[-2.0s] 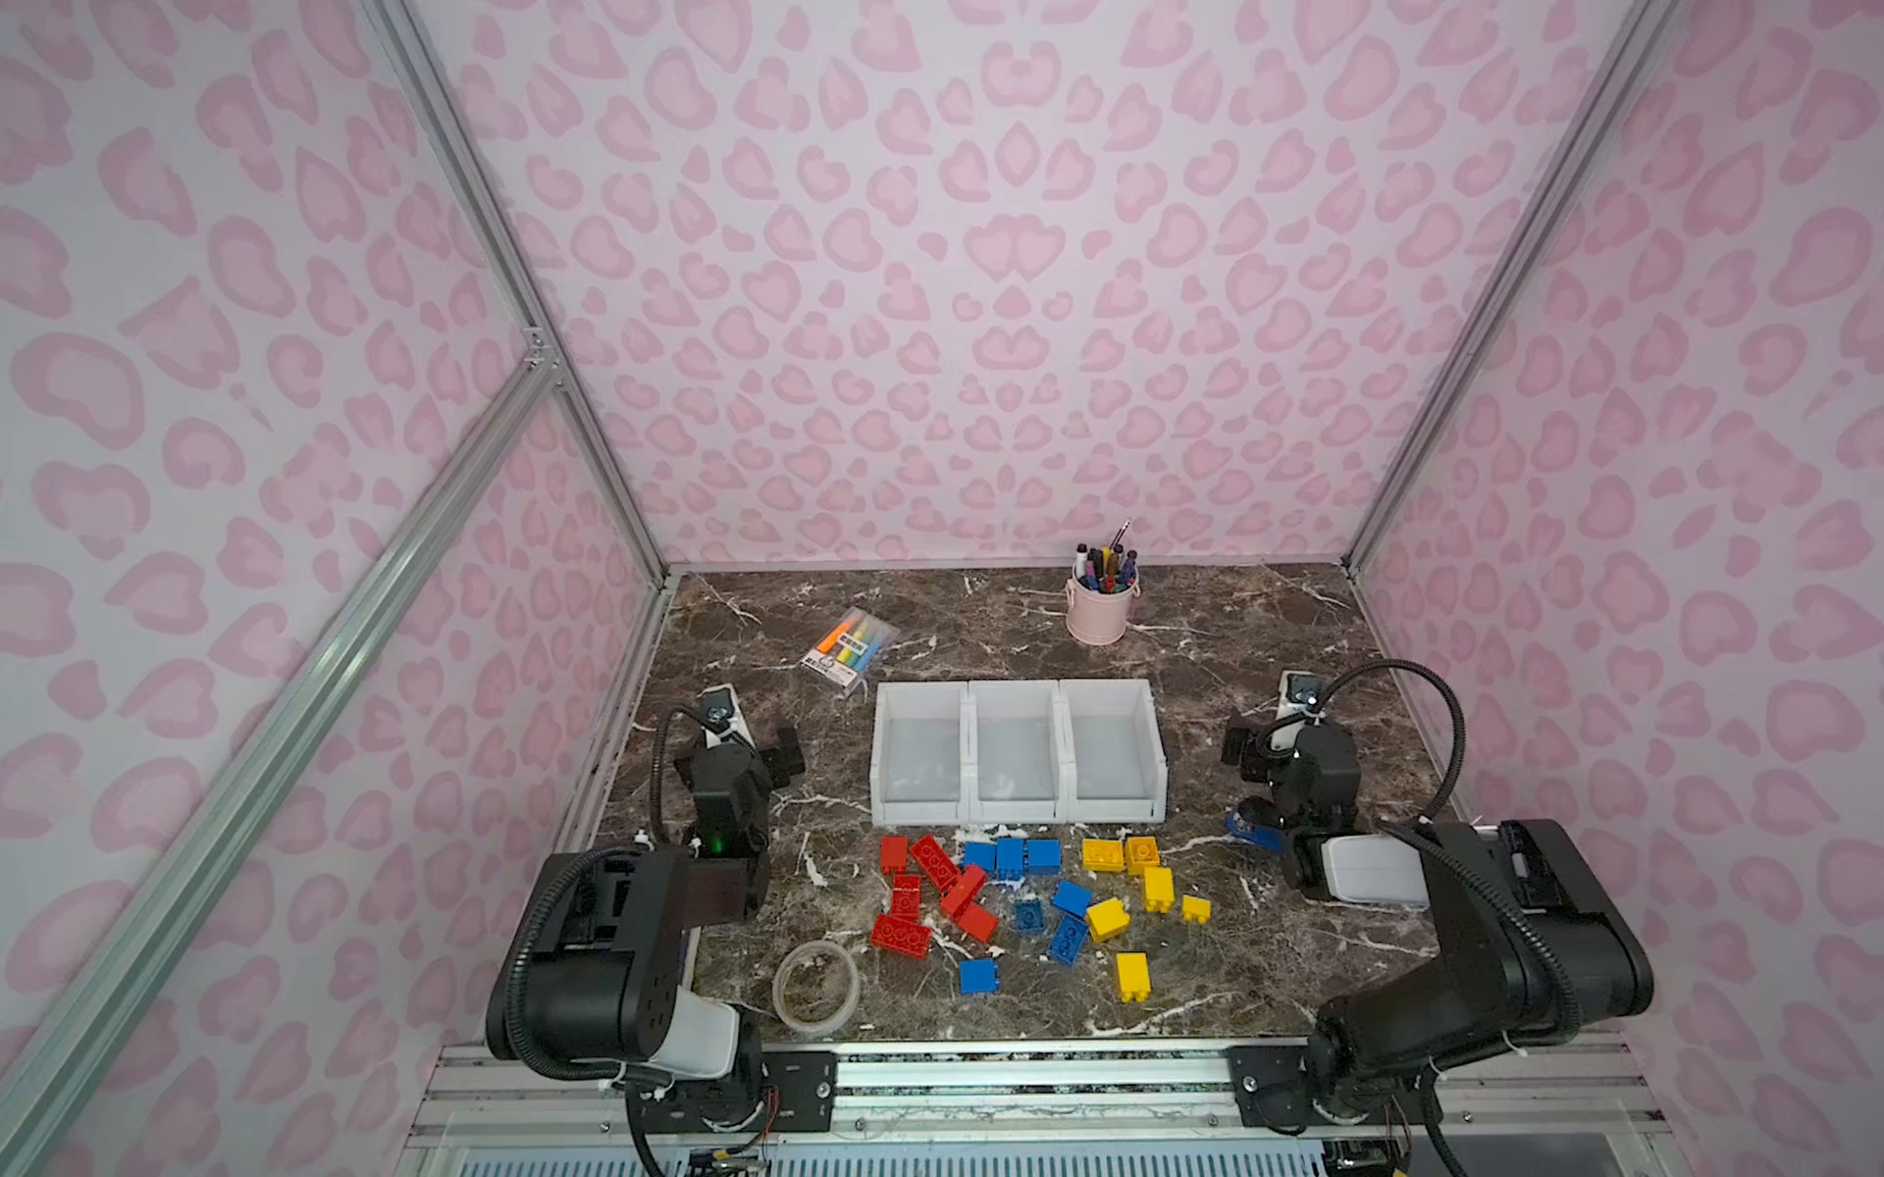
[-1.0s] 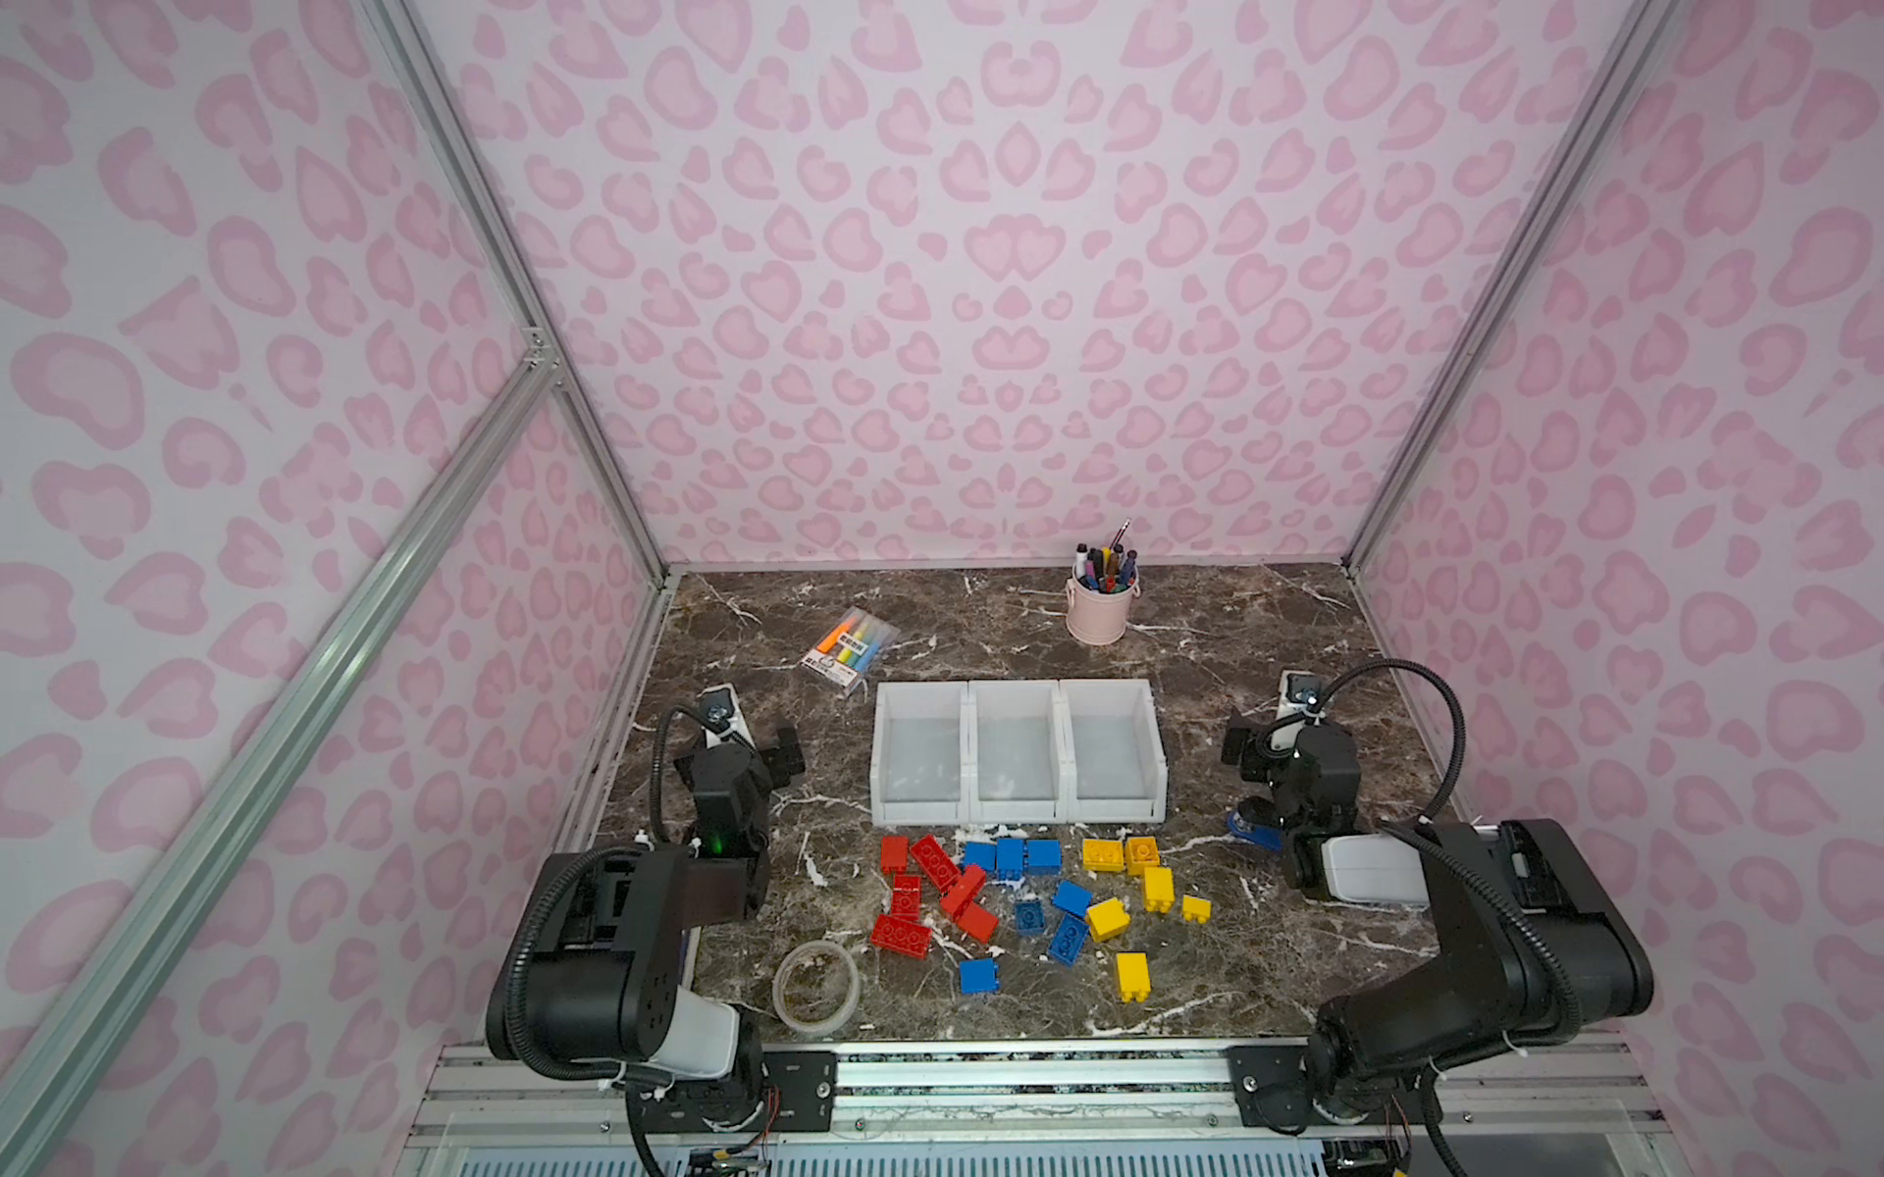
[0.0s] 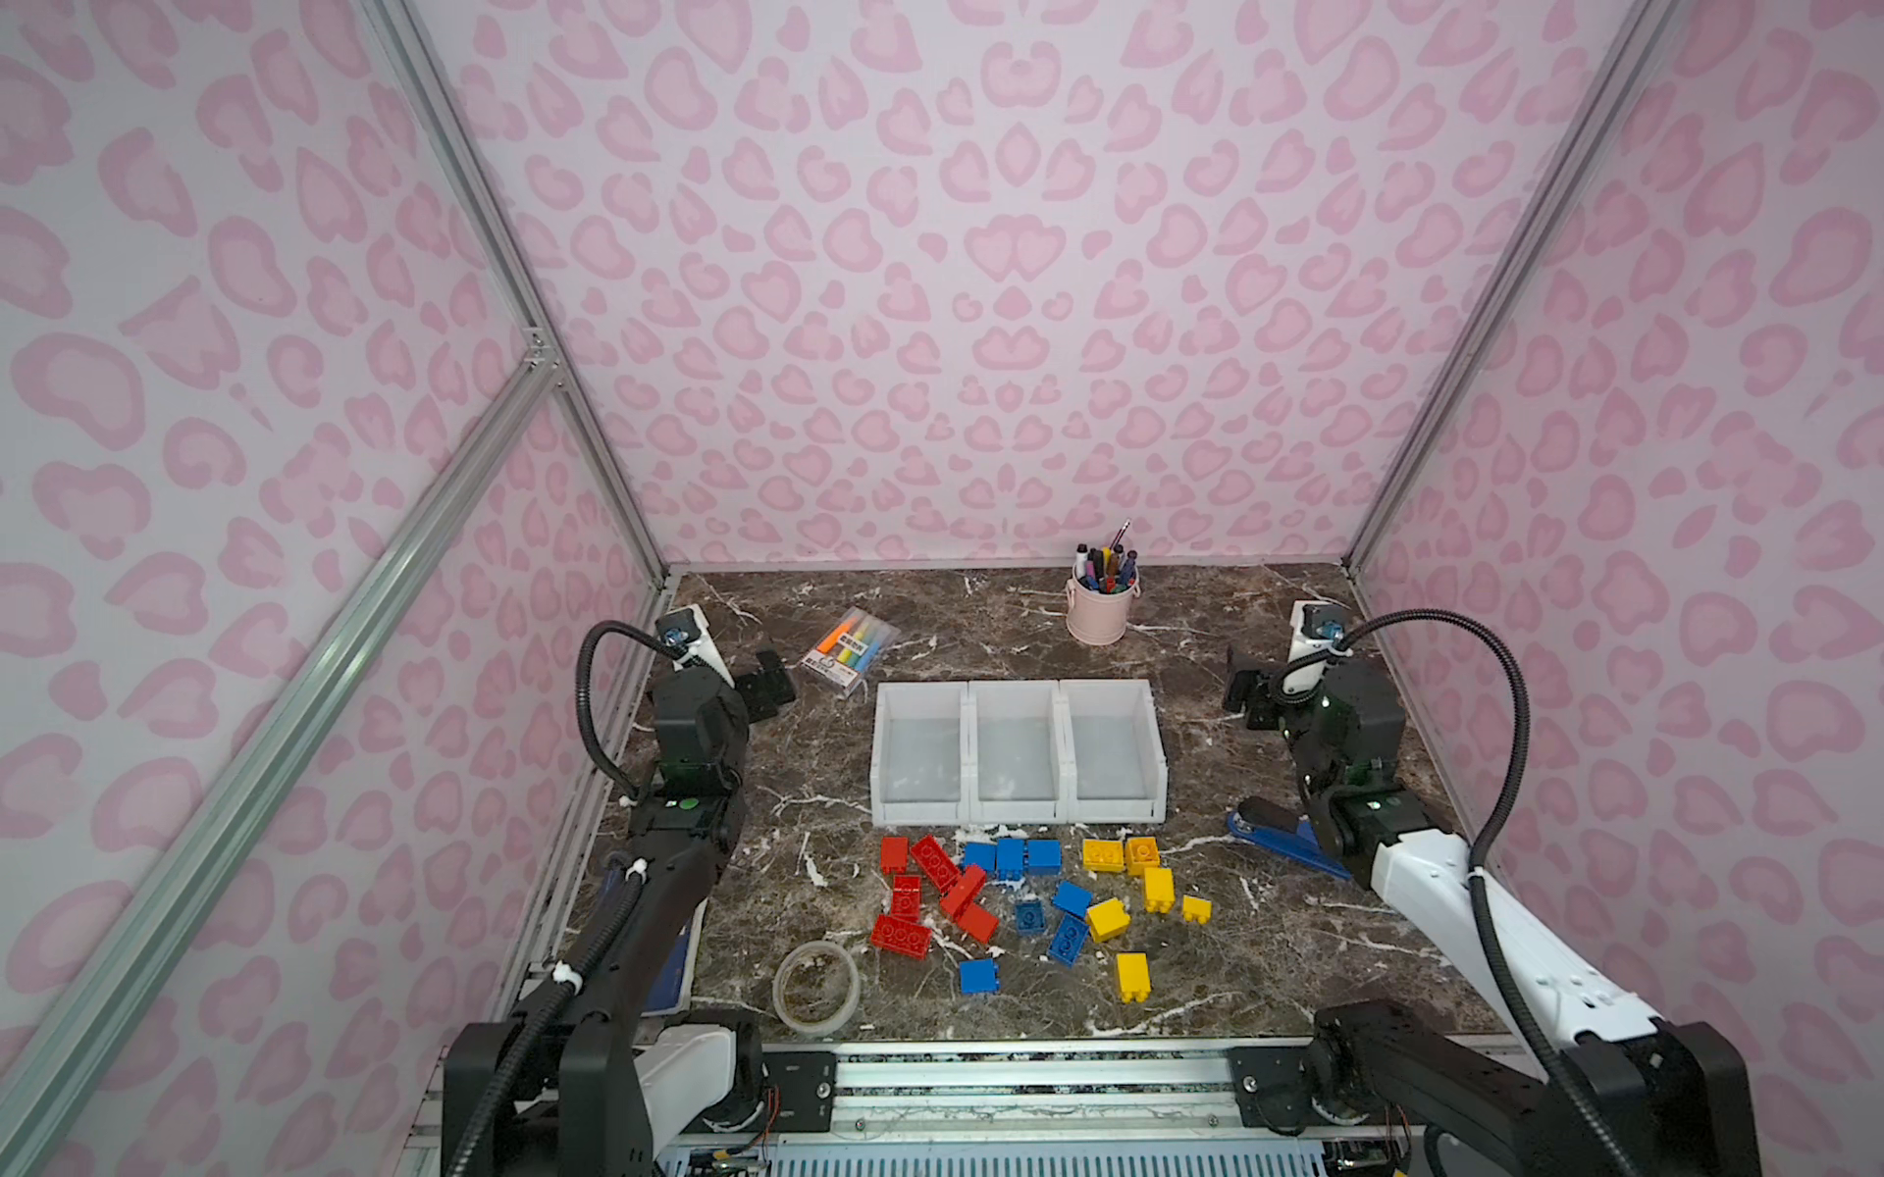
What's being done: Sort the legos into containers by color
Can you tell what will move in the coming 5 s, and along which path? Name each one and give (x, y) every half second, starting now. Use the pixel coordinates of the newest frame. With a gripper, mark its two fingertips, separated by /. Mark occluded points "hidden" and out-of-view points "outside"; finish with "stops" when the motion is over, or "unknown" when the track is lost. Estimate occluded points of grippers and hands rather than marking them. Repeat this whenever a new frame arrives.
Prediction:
yellow lego brick: (1139, 853) hidden hidden hidden hidden hidden hidden (1110, 753) stops
robot's left gripper: (692, 656)/(767, 635) (808, 741)/(878, 728) (838, 765)/(908, 755) (839, 765)/(908, 755) (826, 766)/(897, 753) (821, 781)/(892, 767) (828, 801)/(899, 787) (854, 816)/(924, 809) (920, 839)/(978, 855) (947, 867)/(992, 891) (961, 883)/(986, 898)
robot's right gripper: (1228, 649)/(1302, 648) (1127, 827)/(1185, 819) (1127, 851)/(1166, 847) (1134, 848)/(1156, 846) (1140, 802)/(1160, 800) (1109, 734)/(1128, 732) (1094, 743)/(1127, 739) (1105, 747)/(1140, 744) (1122, 771)/(1157, 770) (1123, 787)/(1159, 786) (1121, 793)/(1157, 792)

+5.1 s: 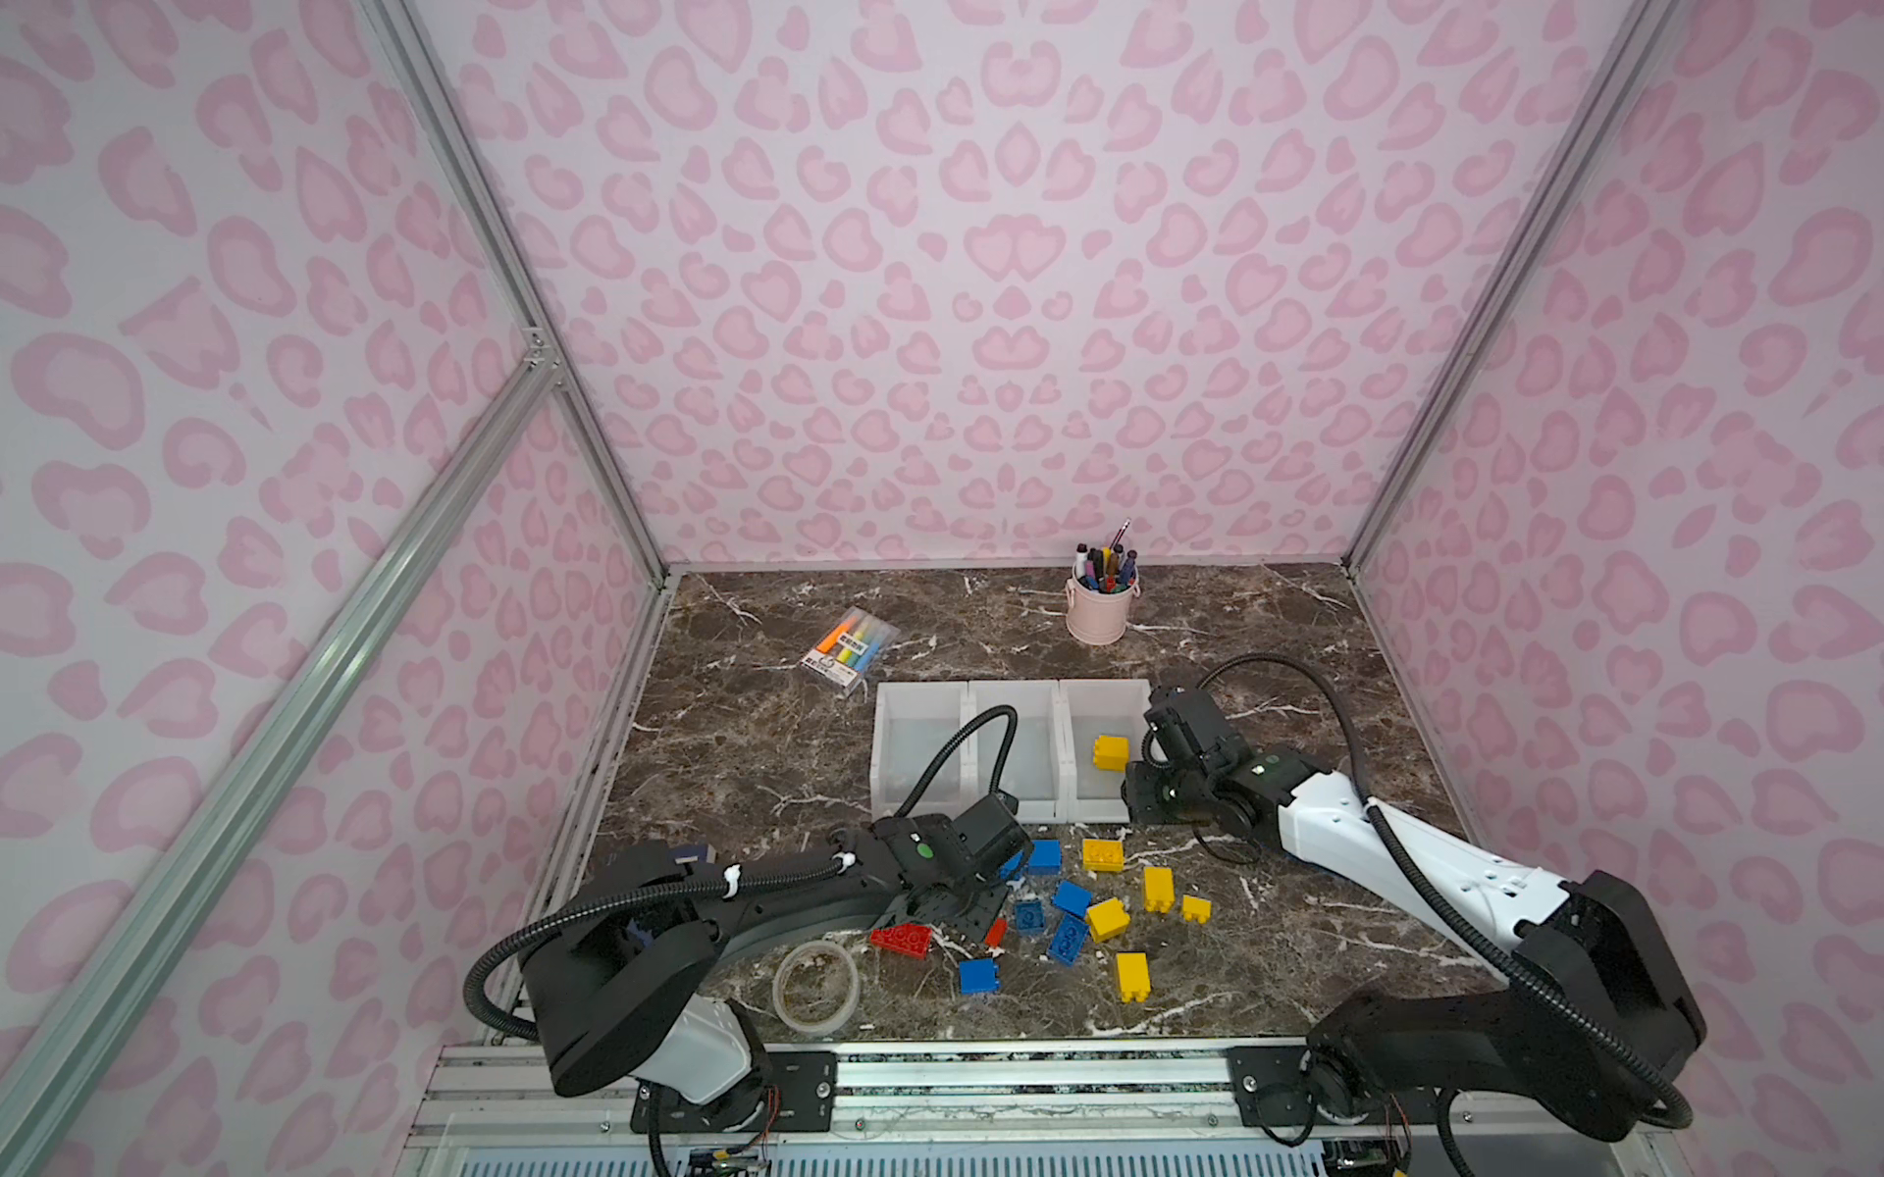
long red lego brick: hidden hidden (963, 774) (949, 770) (926, 763) hidden hidden (921, 762) stops
robot's left gripper: (963, 886)/(986, 900) (971, 883)/(988, 894) (978, 819)/(995, 828) (918, 748)/(935, 752) (919, 742)/(936, 745) (906, 740)/(939, 744) (893, 757)/(930, 759) (904, 778)/(941, 781) stops
robot's right gripper: (1121, 793)/(1156, 792) (1119, 793)/(1153, 793) (1120, 788)/(1153, 787) (1111, 796)/(1144, 793) (1097, 815)/(1130, 812) (1075, 826)/(1111, 820) (1038, 852)/(1080, 842) (1023, 855)/(1064, 847) stops

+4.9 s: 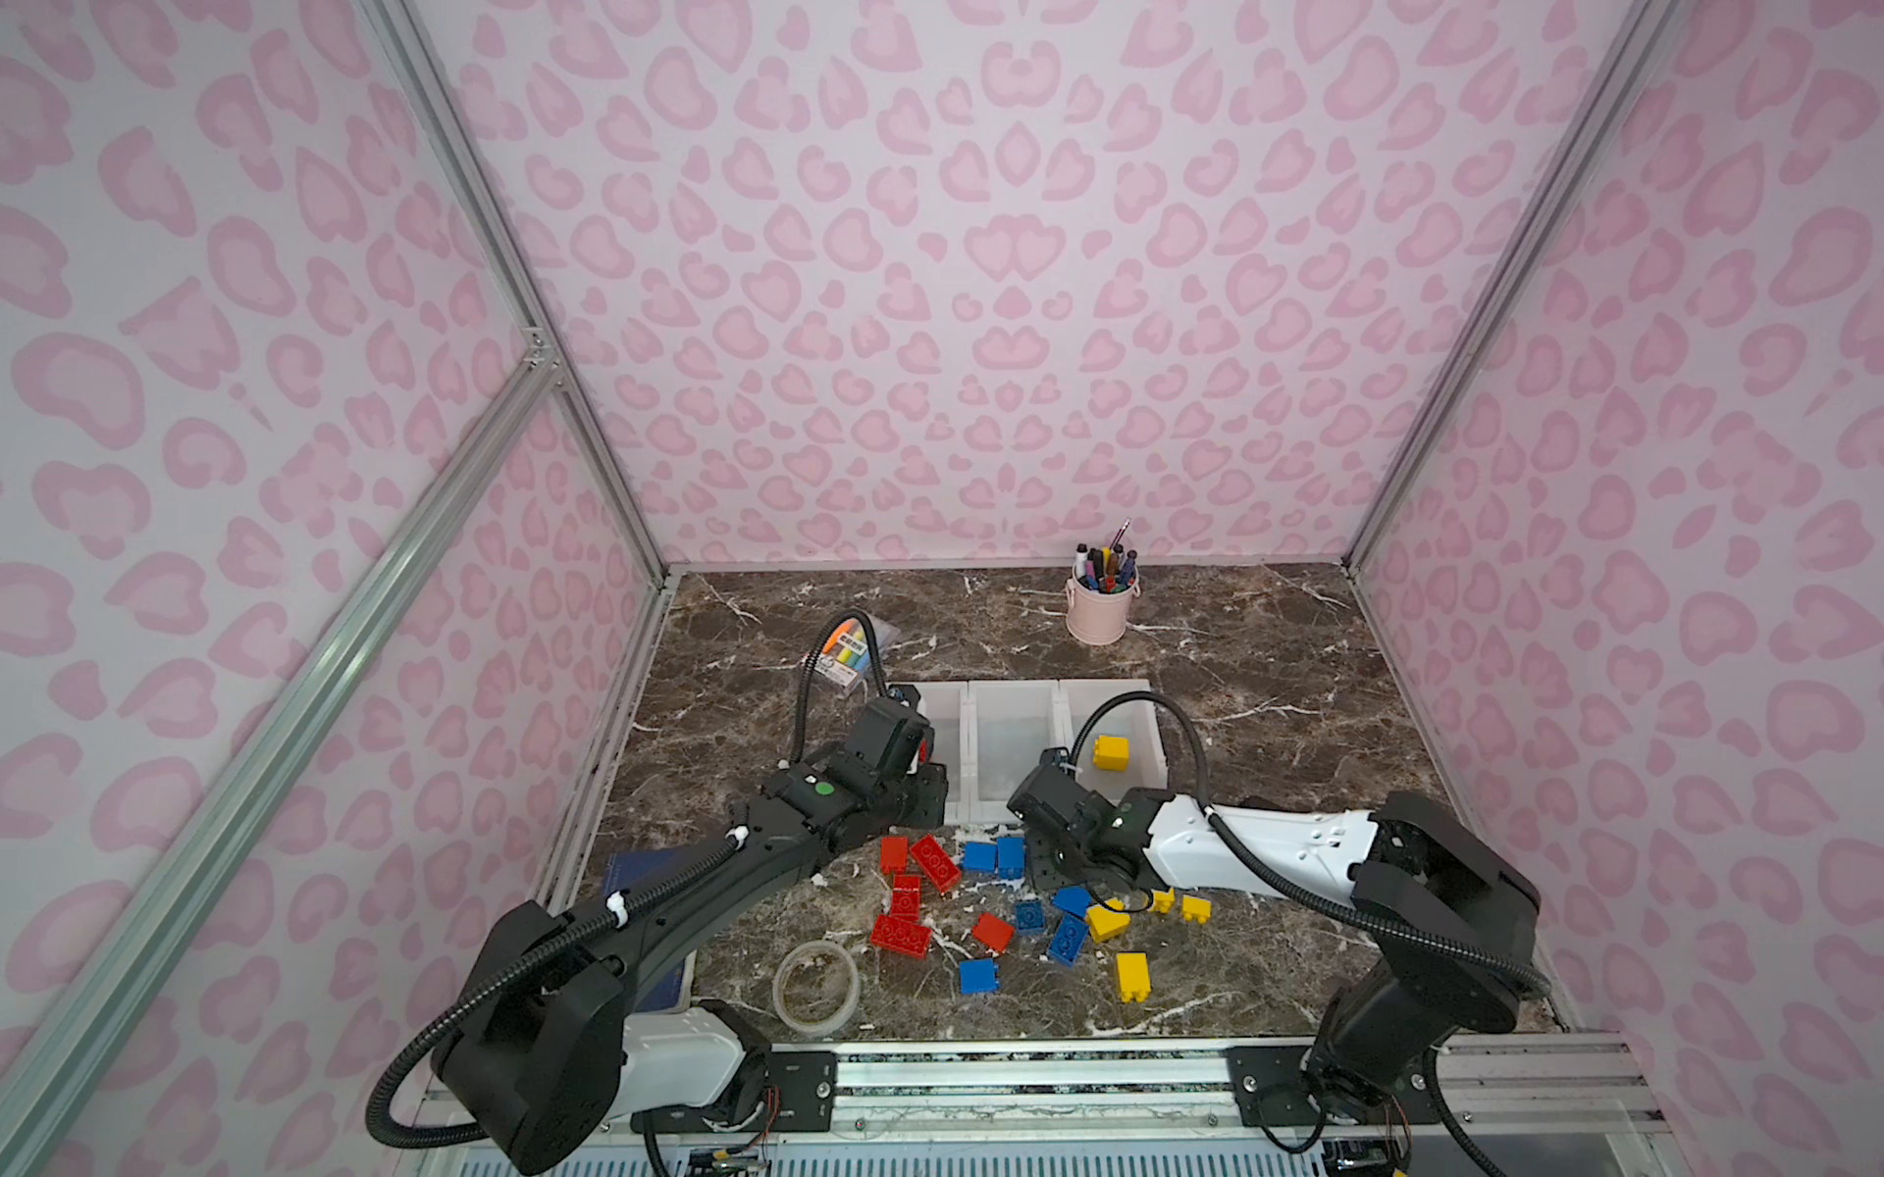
robot's left gripper: (908, 780)/(946, 784) (904, 779)/(943, 783) (907, 792)/(946, 796) (904, 807)/(944, 811) (894, 846)/(934, 849) (878, 889)/(917, 892) (894, 891)/(928, 895) (903, 885)/(926, 889) (919, 853)/(942, 856) (936, 738)/(959, 741) (937, 732)/(959, 734)
robot's right gripper: (1036, 858)/(1063, 854) (1022, 820)/(1050, 814) (1020, 775)/(1048, 769) (1008, 764)/(1052, 755) (1051, 800)/(1097, 792) (1054, 813)/(1100, 806) (1046, 817)/(1092, 810) (1060, 820)/(1104, 814) (1074, 821)/(1119, 816) (1084, 826)/(1129, 821) (1107, 834)/(1153, 832)

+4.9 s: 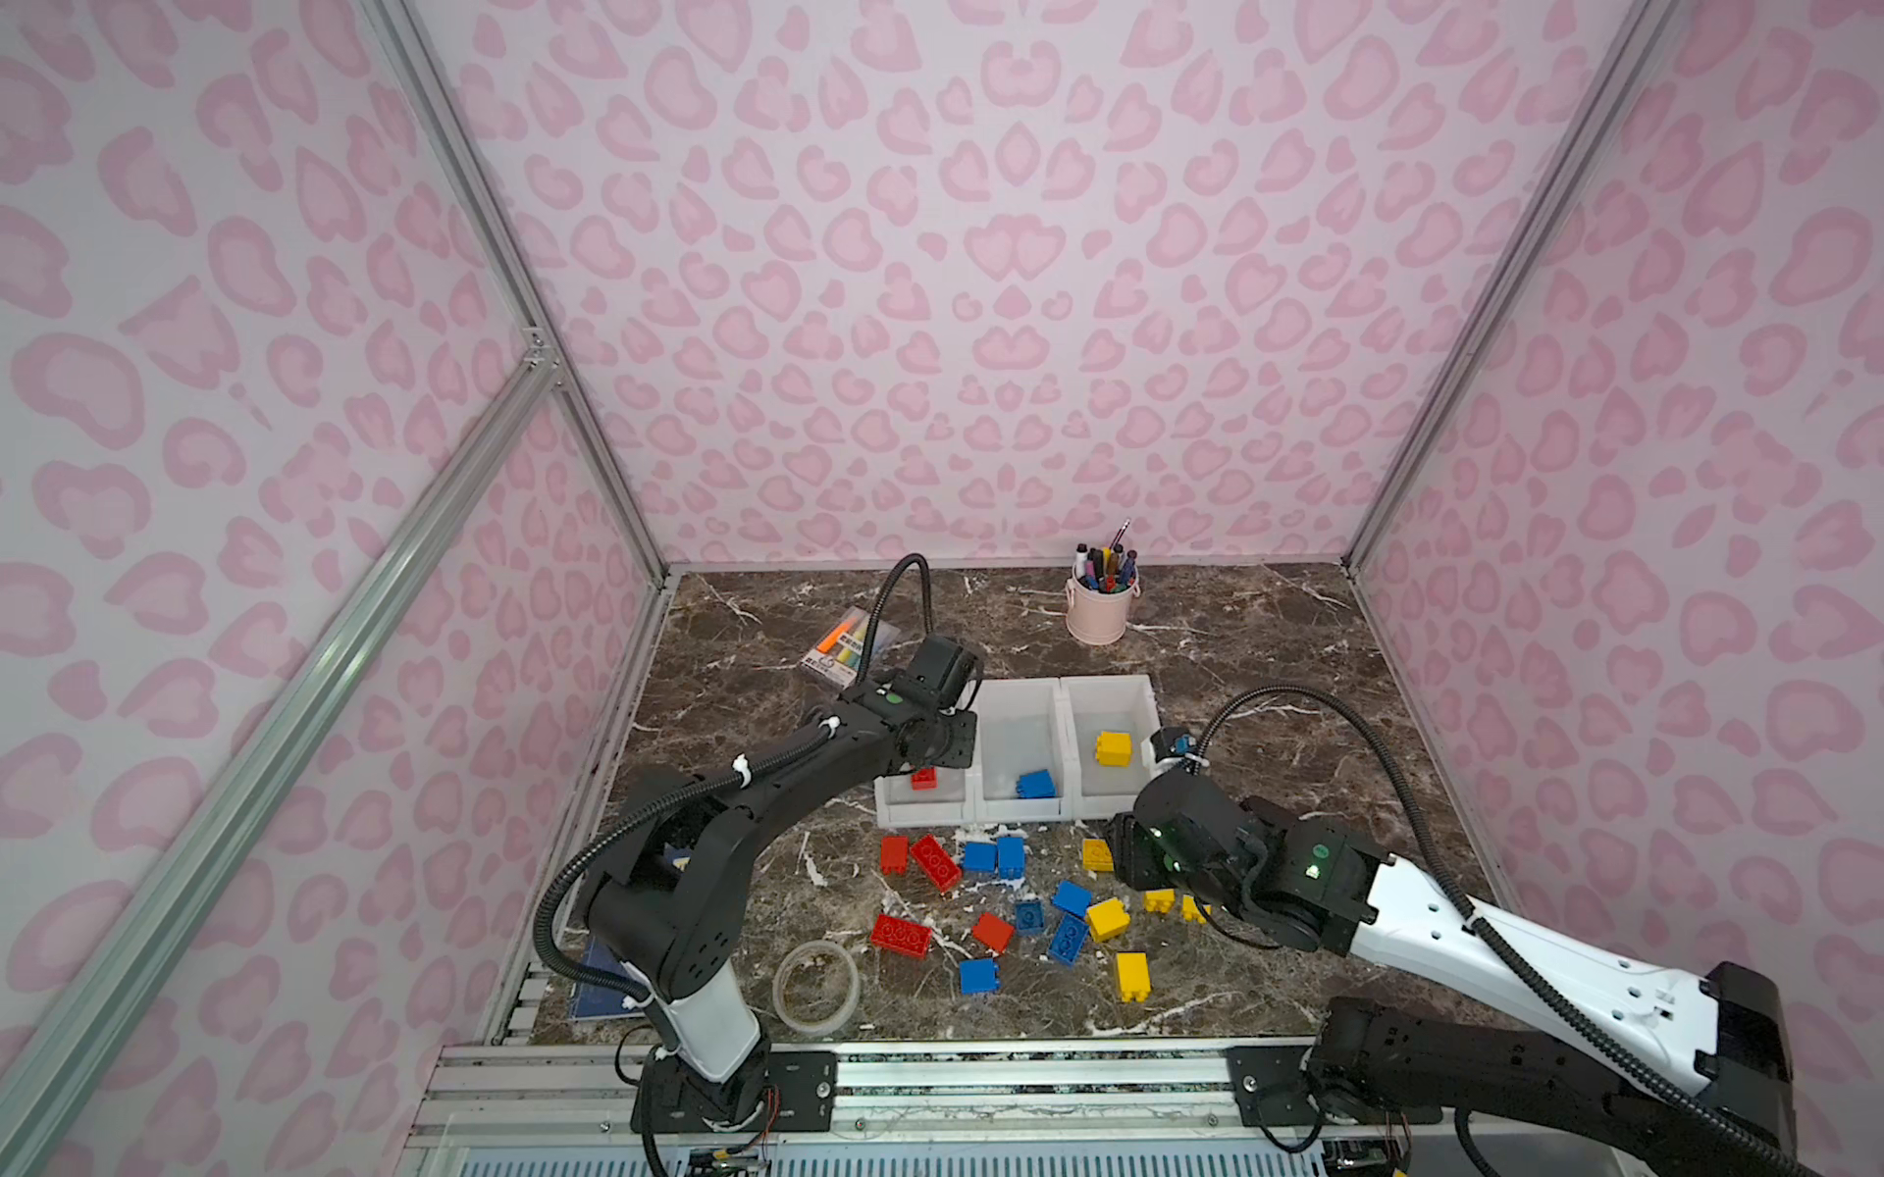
yellow lego brick: (1157, 889) (1157, 889) hidden hidden hidden hidden hidden hidden hidden hidden (1116, 768)
robot's left gripper: (937, 732)/(958, 735) (927, 738)/(964, 742) (917, 727)/(957, 729) (889, 763)/(930, 762) (889, 789)/(930, 787) (899, 796)/(941, 795) (895, 799)/(938, 797) (888, 811)/(930, 809) (883, 821)/(926, 818) (884, 825)/(927, 823) (879, 845)/(922, 844)
robot's right gripper: (1104, 833)/(1149, 830) (1112, 836)/(1159, 835) (1122, 846)/(1170, 845) (1145, 862)/(1193, 866) (1139, 879)/(1178, 882) (1141, 882)/(1164, 884) (1125, 823)/(1147, 824) (1100, 770)/(1121, 768) (1090, 766)/(1127, 763) (1094, 761)/(1134, 759) (1095, 781)/(1135, 778)

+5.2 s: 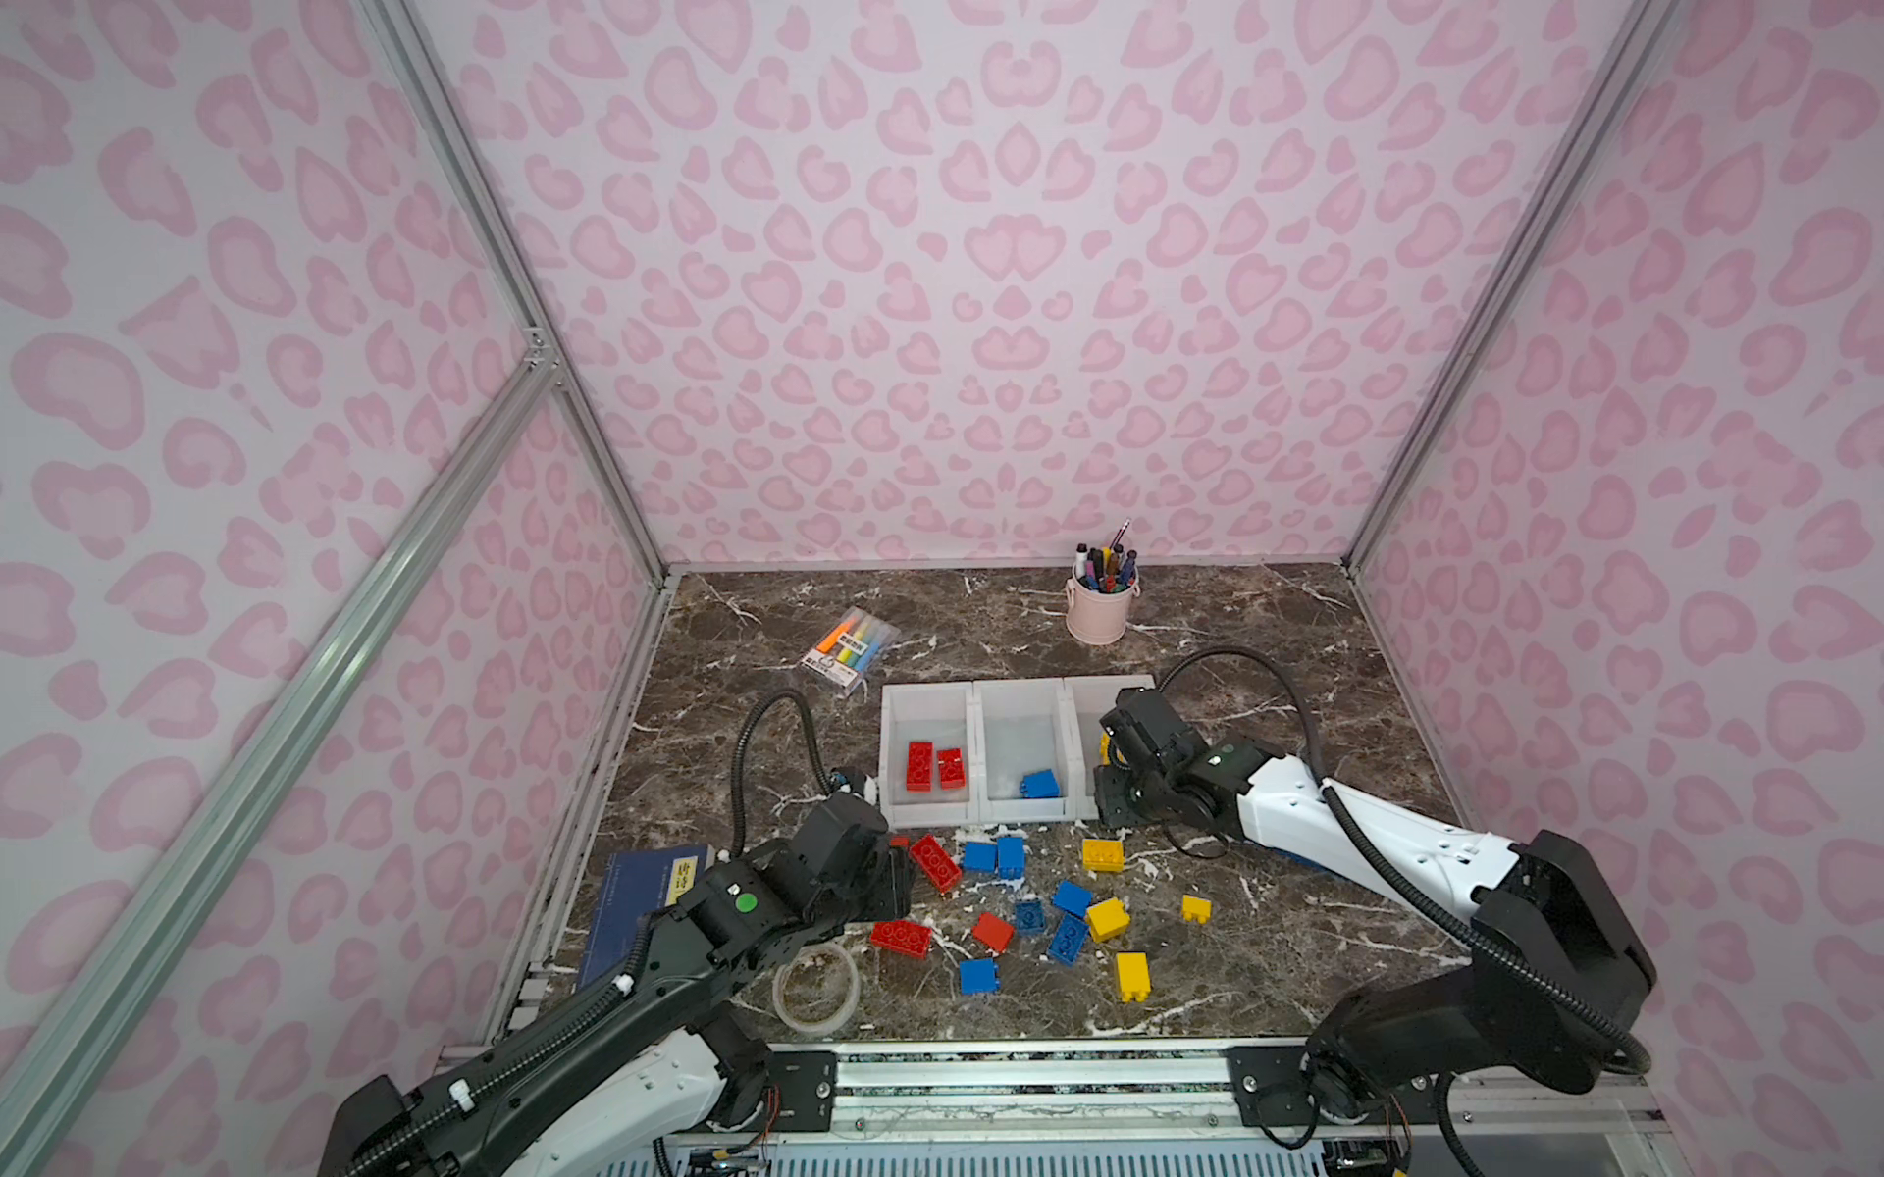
long red lego brick: (901, 936) (901, 936) hidden hidden hidden hidden hidden hidden hidden (933, 780) (933, 780)
robot's left gripper: (870, 870)/(913, 868) (864, 924)/(914, 924) (882, 918)/(934, 926) (885, 912)/(942, 932) (877, 915)/(935, 936) (880, 923)/(933, 942) (902, 899)/(949, 916) (911, 773)/(958, 783) (909, 748)/(963, 759) (899, 750)/(956, 759) (875, 792)/(932, 793)
robot's right gripper: (1096, 797)/(1137, 795) (1098, 810)/(1139, 808) (1094, 809)/(1135, 808) (1092, 812)/(1133, 810) (1091, 816)/(1132, 814) (1086, 812)/(1127, 810) (1097, 787)/(1140, 785) (1133, 794)/(1177, 794) (1146, 797)/(1190, 798) (1146, 804)/(1190, 805) (1118, 846)/(1161, 843)

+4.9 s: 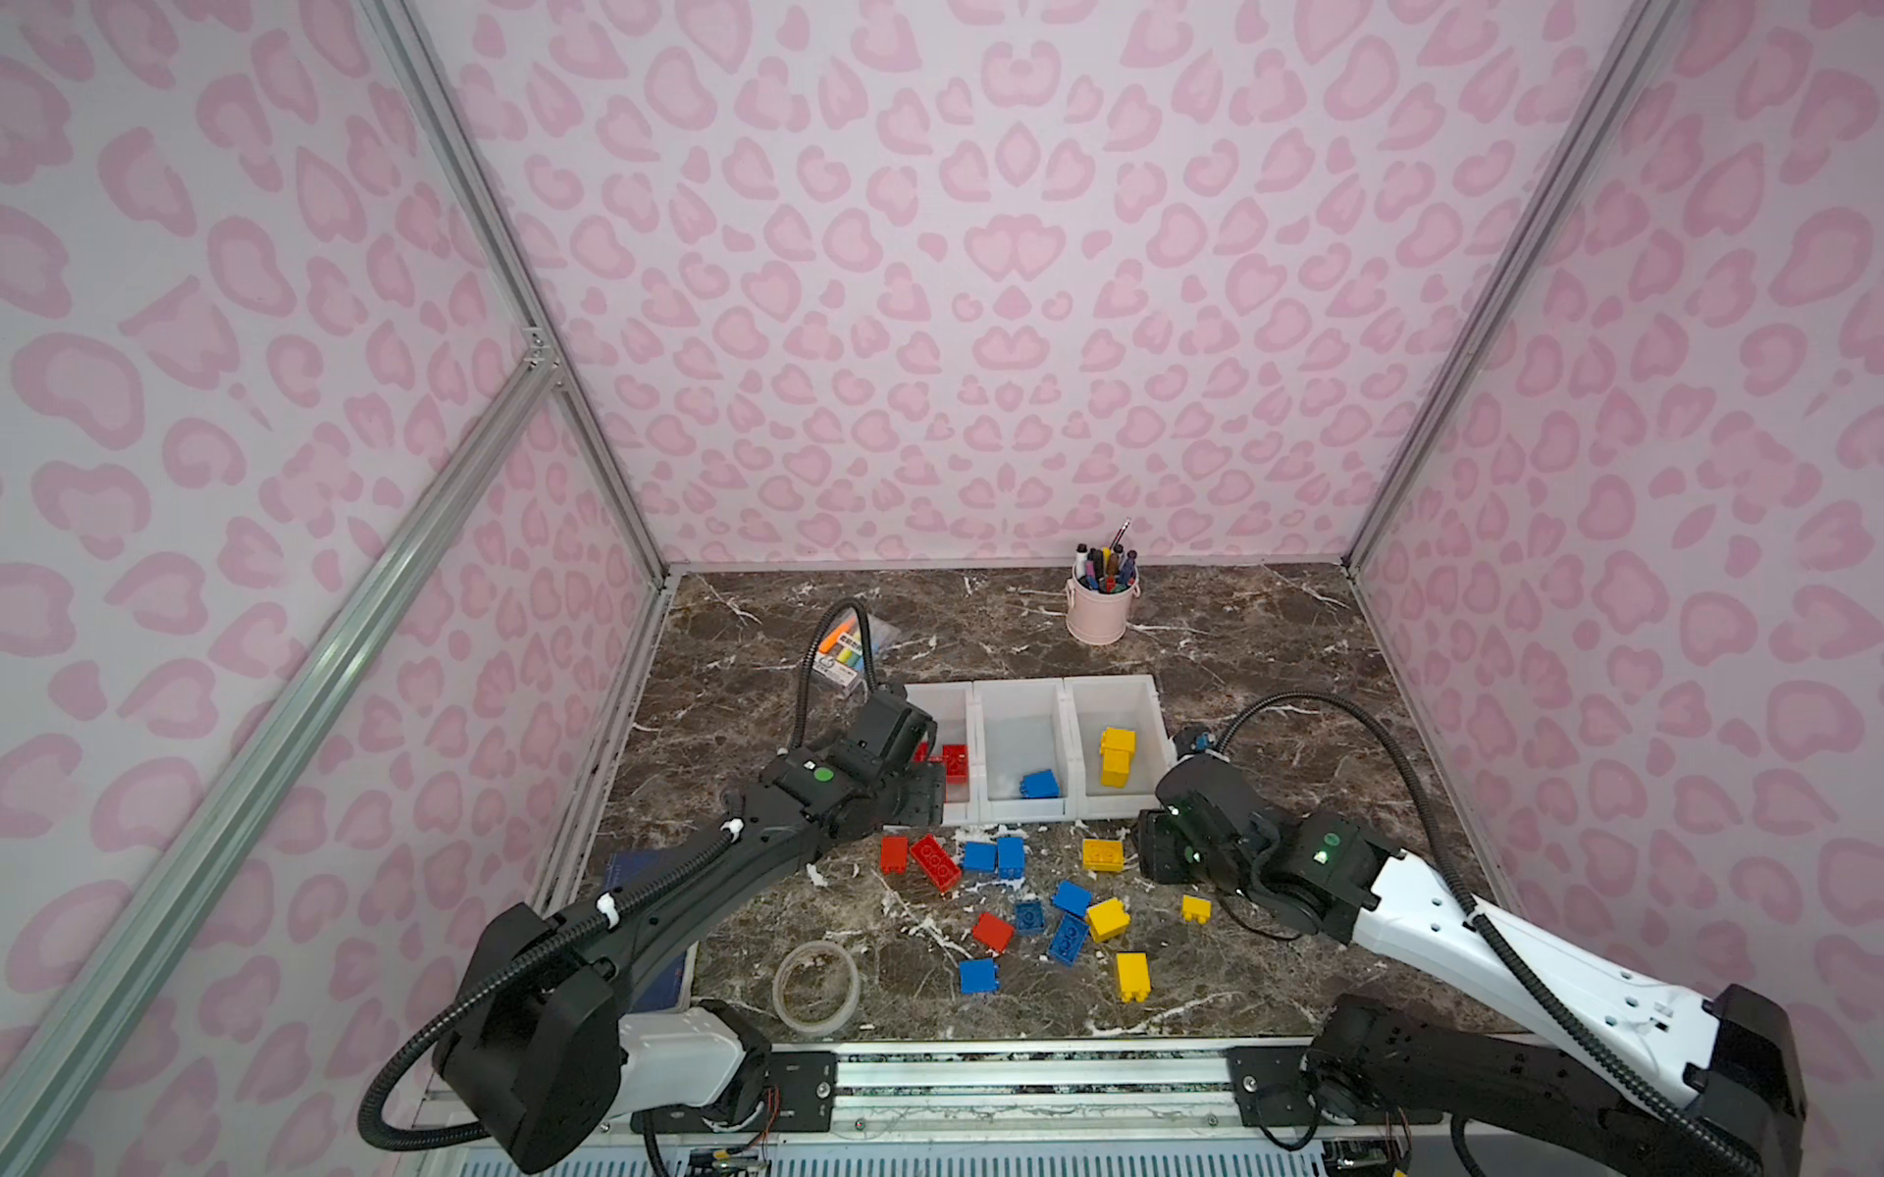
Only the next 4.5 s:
small blue lego brick: (1027, 915) (1027, 915) hidden hidden hidden hidden hidden (1007, 783) stops
robot's left gripper: (880, 783)/(937, 785) (867, 802)/(924, 800) (863, 812)/(920, 809) (863, 814)/(920, 810) (862, 813)/(919, 809) (854, 826)/(911, 820) (848, 838)/(905, 831) (845, 846)/(902, 839) (847, 855)/(904, 848) (877, 863)/(933, 861)
robot's right gripper: (1131, 834)/(1175, 833) (1048, 879)/(1090, 872) (1011, 902)/(1045, 895) (1011, 917)/(1035, 912) (1004, 885)/(1025, 880) (1015, 770)/(1035, 765) (991, 751)/(1025, 744) (990, 749)/(1028, 741) (996, 758)/(1035, 749) (1027, 784)/(1068, 776)

